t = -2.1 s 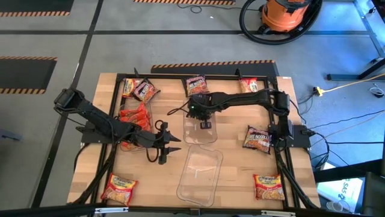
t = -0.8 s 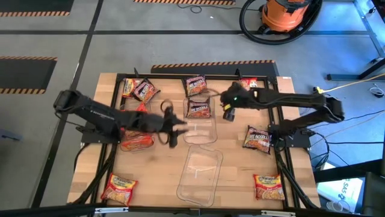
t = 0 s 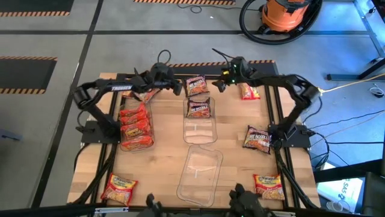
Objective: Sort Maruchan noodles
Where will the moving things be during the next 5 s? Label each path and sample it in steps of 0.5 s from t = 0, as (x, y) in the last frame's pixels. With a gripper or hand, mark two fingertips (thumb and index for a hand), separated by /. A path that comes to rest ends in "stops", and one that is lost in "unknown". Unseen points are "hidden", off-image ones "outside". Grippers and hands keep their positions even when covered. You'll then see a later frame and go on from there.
hand on the left: outside outside (171, 213)/(157, 209) (170, 211)/(156, 208) (169, 209)/(155, 206) (170, 203)/(156, 200) outside outside outside outside outside
hand on the right: outside outside (222, 200)/(237, 198) (225, 200)/(240, 198) (229, 201)/(243, 198) (232, 202)/(246, 199) (232, 202)/(246, 200) (232, 203)/(246, 201) (231, 204)/(245, 202) (231, 204)/(245, 203) (237, 209)/(251, 207)
robot's left gripper: (181, 82)/(184, 84) (184, 83)/(187, 84) (188, 83)/(191, 84) (190, 83)/(192, 85) (181, 79)/(185, 81) (186, 71)/(189, 73) (185, 74)/(187, 77) (184, 77)/(185, 82) (190, 77)/(190, 82) (191, 83)/(191, 83) (190, 76)/(190, 76)
robot's right gripper: (212, 83)/(216, 79) (205, 82)/(210, 78) (204, 81)/(208, 77) (203, 83)/(206, 78) (209, 81)/(212, 78) (211, 86)/(214, 83) (211, 87)/(214, 83) (211, 87)/(214, 83) (210, 88)/(212, 84) (209, 87)/(211, 82) (212, 83)/(215, 77)

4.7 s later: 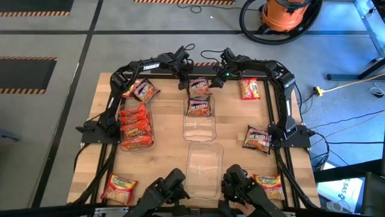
black Hot Noodle packet: (199, 87) (194, 78) (197, 80) (199, 81) (200, 82) (202, 84) (204, 86) (198, 102) (198, 110) (198, 113) (198, 114)
hand on the right: (230, 204)/(245, 203) (242, 213)/(256, 210) (235, 213)/(248, 210) (231, 215)/(243, 212) outside outside outside outside outside outside outside
robot's left gripper: (190, 82)/(190, 82) (191, 73)/(191, 73) (195, 75)/(195, 75) (198, 75)/(198, 75) (201, 73)/(201, 73) (196, 76)/(196, 76) (176, 96)/(176, 97) (174, 124)/(174, 125) (175, 127)/(175, 127) stops
robot's right gripper: (209, 87)/(211, 82) (214, 80)/(217, 74) (211, 79)/(213, 72) (204, 78)/(205, 68) (202, 85)/(201, 77) (205, 75)/(205, 74) (207, 82)/(207, 82) (199, 106)/(199, 105) (198, 114)/(198, 113) (199, 116)/(199, 111) (206, 121)/(206, 111)

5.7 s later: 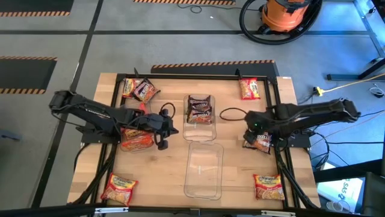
black Hot Noodle packet: (257, 140) (251, 144) (233, 143) (234, 143) (234, 145) (233, 147) (232, 149) (231, 150) (230, 141) (213, 123) (201, 118)
robot's left gripper: (179, 132)/(179, 133) (178, 141)/(178, 142) stops
robot's right gripper: (245, 138)/(251, 132) (246, 148)/(253, 144) (236, 136)/(241, 131) (234, 132)/(239, 129) (235, 139)/(238, 137) (233, 142)/(236, 140) (232, 147)/(233, 146) (231, 150)/(231, 150) (233, 139)/(233, 138) (219, 120)/(219, 120) (205, 115)/(205, 114)

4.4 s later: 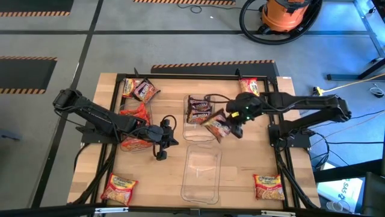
black Hot Noodle packet: (217, 125) (201, 118) (199, 120) (200, 122) stops
black Hot Noodle packet: (146, 91) (146, 91) (146, 91) (146, 91) (146, 91) (146, 91) (146, 91) (146, 91) (146, 91) (146, 92) (159, 95)
robot's left gripper: (178, 144)/(178, 144) (178, 144)/(178, 144) (179, 144)/(179, 144) (179, 144)/(179, 144) (181, 143)/(181, 144) (184, 131)/(184, 131) (186, 106)/(186, 106) (185, 96)/(185, 97) (156, 74)/(160, 77) (142, 85)/(146, 88) (158, 92)/(161, 95)
robot's right gripper: (222, 124)/(222, 124) (206, 114)/(206, 114) (203, 120)/(203, 119) (202, 123)/(201, 119) (207, 126)/(207, 118) (217, 126)/(217, 118) (219, 123)/(220, 115) (217, 120)/(218, 112) stops

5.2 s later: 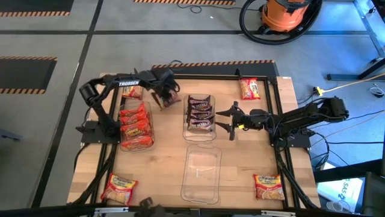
black Hot Noodle packet: (199, 104) (199, 104) (199, 104) (199, 104) (199, 104) (199, 104) (202, 104) (205, 104) (206, 104) stops
black Hot Noodle packet: (166, 96) (167, 96) (168, 95) (173, 94) (180, 94) (185, 93) (191, 90) (195, 88) (196, 89) stops
hand on the right: outside outside outside outside outside outside outside (225, 209)/(239, 208) (224, 211)/(237, 209) (222, 215)/(233, 212) (222, 215)/(233, 213)
robot's left gripper: (168, 94)/(170, 98) (169, 88)/(171, 92) (158, 95)/(161, 99) (175, 86)/(177, 90) (184, 74)/(187, 78) (174, 89)/(176, 93) (185, 89)/(187, 93) (187, 89)/(189, 92) (190, 88)/(192, 92) stops
robot's right gripper: (214, 122)/(216, 114) (214, 117)/(216, 110) (215, 114)/(217, 107) (215, 115)/(217, 107) (213, 101)/(217, 94) (215, 82)/(220, 76) (214, 88)/(219, 84) (207, 85)/(211, 82) (203, 87)/(205, 84) (201, 91)/(202, 88) (201, 90)/(201, 90)

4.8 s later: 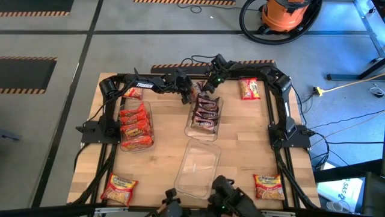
hand on the left: (169, 214)/(165, 206) (161, 215)/(154, 206) (159, 216)/(152, 209) (161, 216)/(154, 209) (162, 216)/(155, 209) (162, 216)/(155, 209) outside outside outside outside outside
hand on the right: (221, 215)/(233, 213) (223, 215)/(234, 214) (226, 215)/(238, 214) (225, 213)/(238, 209) (222, 214)/(235, 211) outside outside outside (231, 216)/(238, 209) (220, 215)/(228, 213) outside
robot's left gripper: (191, 88)/(192, 92) (184, 79)/(186, 83) (183, 77)/(185, 82) (182, 88)/(184, 92) (182, 88)/(184, 92) (183, 88)/(184, 92) (182, 83)/(184, 88) (182, 80)/(184, 85) (181, 82)/(183, 87) (181, 83)/(183, 88) (184, 79)/(186, 84)
robot's right gripper: (201, 91)/(201, 90) (201, 85)/(201, 85) (205, 80)/(205, 80) (208, 84)/(212, 81) (201, 88)/(205, 83) (201, 90)/(202, 88) (203, 84)/(203, 83) (201, 82)/(201, 82) (198, 83)/(198, 83) (191, 90)/(191, 90) (209, 78)/(209, 78)

